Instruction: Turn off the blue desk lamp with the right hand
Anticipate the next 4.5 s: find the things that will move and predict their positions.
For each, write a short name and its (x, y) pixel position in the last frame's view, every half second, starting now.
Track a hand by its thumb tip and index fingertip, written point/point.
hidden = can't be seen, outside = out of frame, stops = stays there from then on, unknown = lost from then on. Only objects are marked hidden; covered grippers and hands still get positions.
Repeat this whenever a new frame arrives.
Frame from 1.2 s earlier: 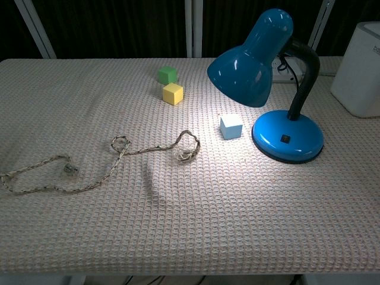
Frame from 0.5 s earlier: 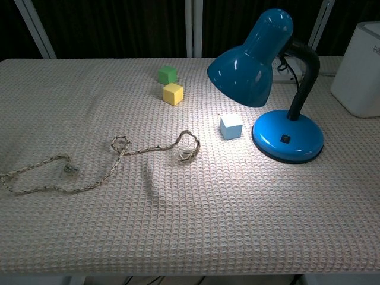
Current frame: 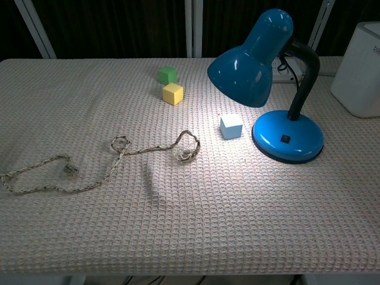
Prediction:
right robot hand: outside (376, 184)/(327, 110) (349, 190)/(299, 123) (333, 195)/(282, 135) (334, 197)/(283, 138) (334, 198)/(284, 138) (334, 199)/(283, 139) (333, 199)/(283, 139) (345, 175)/(301, 107) outside

